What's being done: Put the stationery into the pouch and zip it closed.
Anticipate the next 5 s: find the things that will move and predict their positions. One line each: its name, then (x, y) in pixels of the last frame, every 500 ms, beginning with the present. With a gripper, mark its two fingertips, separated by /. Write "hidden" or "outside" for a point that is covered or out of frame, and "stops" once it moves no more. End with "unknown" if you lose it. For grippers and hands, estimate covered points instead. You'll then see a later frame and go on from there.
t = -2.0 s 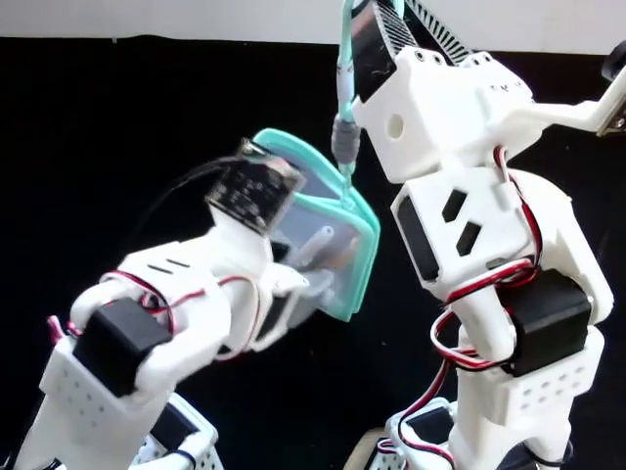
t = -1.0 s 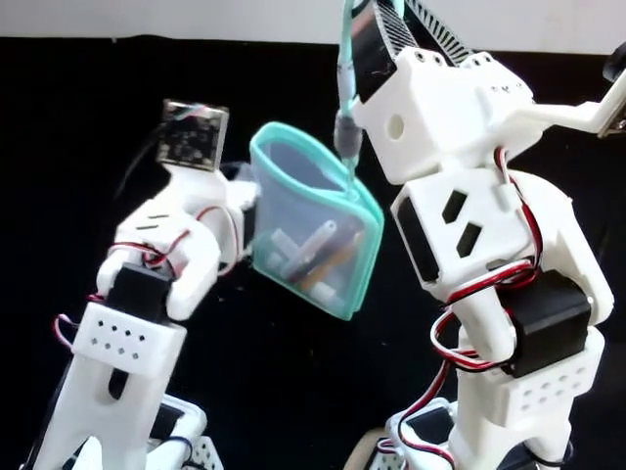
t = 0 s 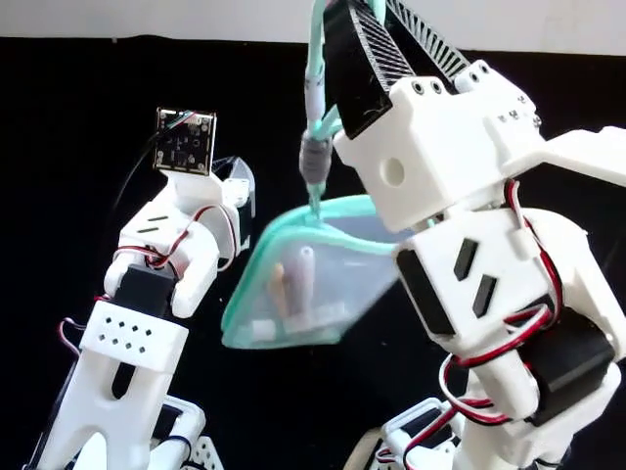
clear zip pouch with mint trim: (313, 271) (322, 264) (318, 269) (310, 273) (296, 277) (277, 280) (266, 282) stops
left gripper: (223, 162)/(235, 163) (212, 160)/(224, 160) (186, 163)/(197, 162) (169, 164)/(181, 164) (152, 166)/(174, 163) (112, 169)/(159, 162) (74, 175)/(146, 168) (66, 197)/(135, 216) (69, 213)/(125, 258) (110, 217)/(143, 274) (158, 228)/(185, 286)
right gripper: (344, 0)/(365, 0) (321, 5)/(339, 0) (312, 8)/(331, 2) (298, 14)/(317, 6) (281, 39)/(300, 30) (273, 87)/(291, 77) (269, 123)/(287, 113) (278, 122)/(295, 112) (284, 118)/(301, 109) (286, 118)/(304, 108) (308, 97)/(327, 94)

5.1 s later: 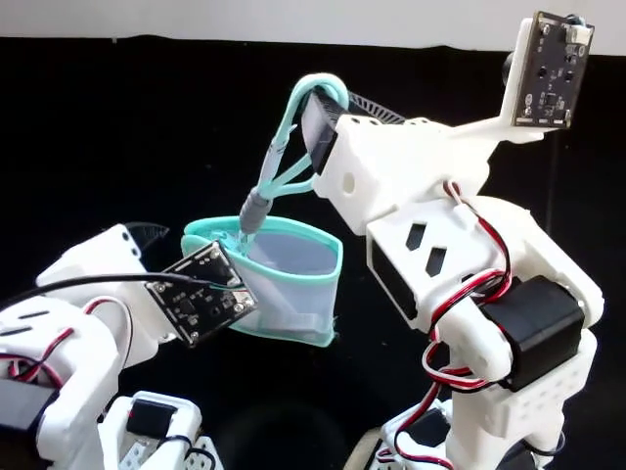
clear zip pouch with mint trim: (266, 282) (266, 282) (266, 282) (266, 276) (266, 260) (266, 245) (242, 223) (237, 224) (246, 234) (245, 228) (240, 234)
left gripper: (168, 230)/(195, 288) (184, 233)/(203, 274) (199, 235)/(210, 261) (208, 234)/(215, 249) (208, 226)/(215, 241) (208, 219)/(215, 232) (183, 210)/(190, 222) (176, 201)/(183, 213) (163, 205)/(170, 215) (167, 207)/(174, 217) (162, 206)/(169, 217)
right gripper: (313, 92)/(333, 90) (333, 125)/(353, 126) (353, 158)/(373, 162) (375, 176)/(396, 181) (400, 170)/(421, 176) (424, 164)/(447, 170) (448, 161)/(470, 170) (506, 153)/(523, 166) outside outside (553, 176)/(624, 211)

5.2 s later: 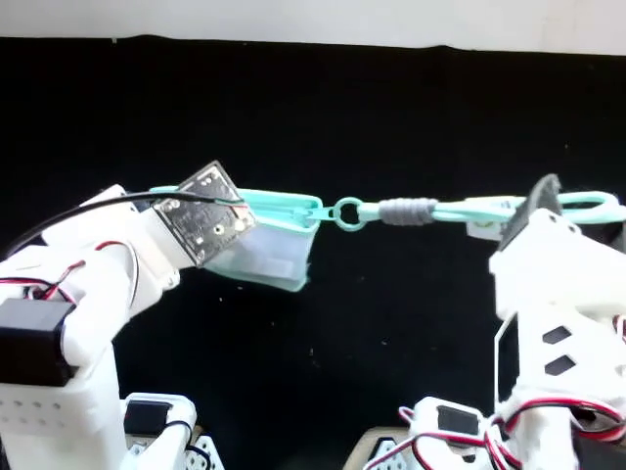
clear zip pouch with mint trim: (239, 236) (208, 213) (207, 202) (234, 184) (266, 165) (273, 162) stops
left gripper: (159, 206)/(167, 216) (150, 198)/(158, 209) (152, 188)/(162, 199) (161, 182)/(186, 204) (170, 177)/(215, 214) (164, 200)/(197, 226) (154, 229)/(167, 239) (162, 255)/(168, 258) (140, 278)/(148, 280) (122, 311)/(132, 311) (127, 332)/(136, 331)
right gripper: (553, 176)/(624, 211) (391, 208)/(471, 211) (332, 221)/(387, 211) (326, 220)/(370, 210) (327, 216)/(365, 208) (342, 229)/(371, 223) (362, 246)/(379, 241) (367, 283)/(379, 279) (369, 291)/(378, 288) (375, 308)/(385, 306) (379, 325)/(388, 323)

